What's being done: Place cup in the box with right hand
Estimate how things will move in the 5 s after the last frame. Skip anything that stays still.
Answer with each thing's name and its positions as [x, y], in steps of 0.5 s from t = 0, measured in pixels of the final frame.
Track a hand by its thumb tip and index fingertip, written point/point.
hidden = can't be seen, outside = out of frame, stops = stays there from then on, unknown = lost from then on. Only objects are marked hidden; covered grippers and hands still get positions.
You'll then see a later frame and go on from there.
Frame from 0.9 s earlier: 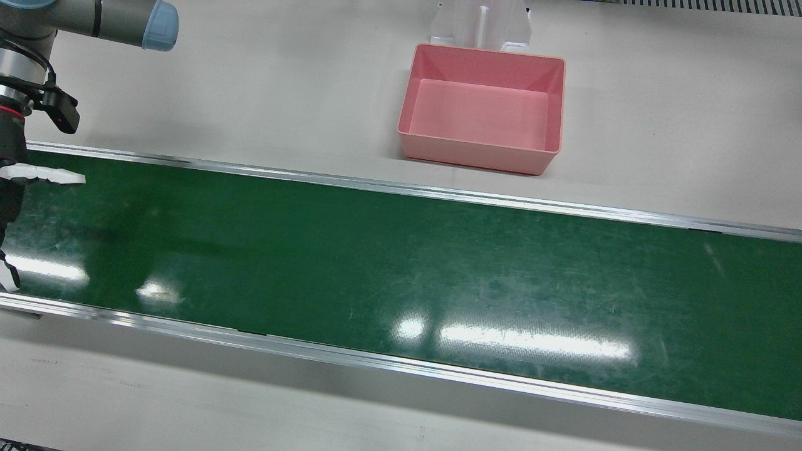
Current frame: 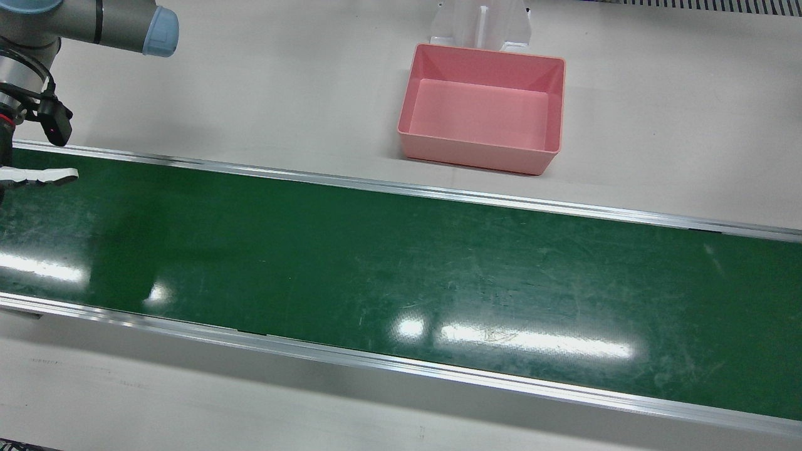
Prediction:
blue plastic cup: hidden [794, 333] [718, 320] [624, 304] [526, 290] [428, 275] [336, 263] [250, 251] [187, 240] [151, 228] [115, 217]
five-fingered robot hand: [78, 174]/[0, 283] [75, 178]/[0, 290] [83, 182]/[9, 294] [93, 184]/[20, 298] [102, 182]/[35, 295] [110, 180]/[50, 292] [120, 182]/[63, 292] [129, 186]/[74, 294] [138, 196]/[90, 288] [145, 212]/[112, 271] [152, 229]/[133, 254]

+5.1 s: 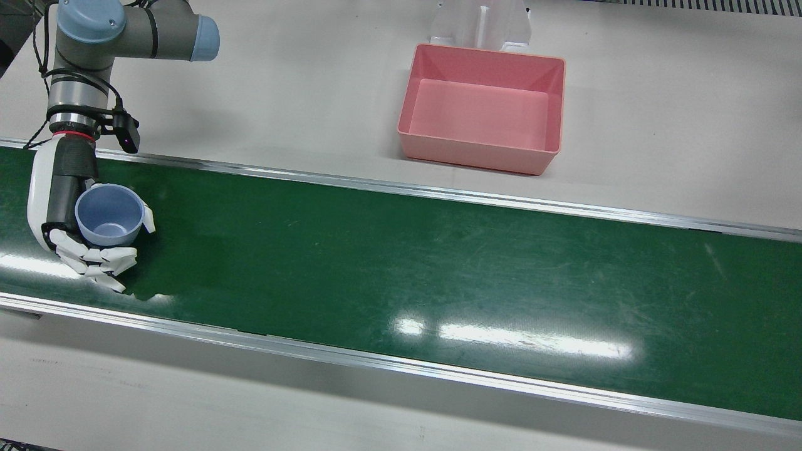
blue plastic cup: [110, 215] [224, 144] [337, 73] [432, 20] [439, 52] [447, 85] [454, 103] [462, 95] stops
five-fingered robot hand: [153, 231]/[135, 252] [258, 151]/[251, 176] [363, 72]/[366, 100] [451, 6]/[463, 40] [457, 4]/[475, 52] [463, 1]/[487, 65] [461, 4]/[484, 80] [441, 16]/[453, 100] [351, 62]/[339, 152] [181, 147]/[133, 242] [71, 202]/[0, 301]

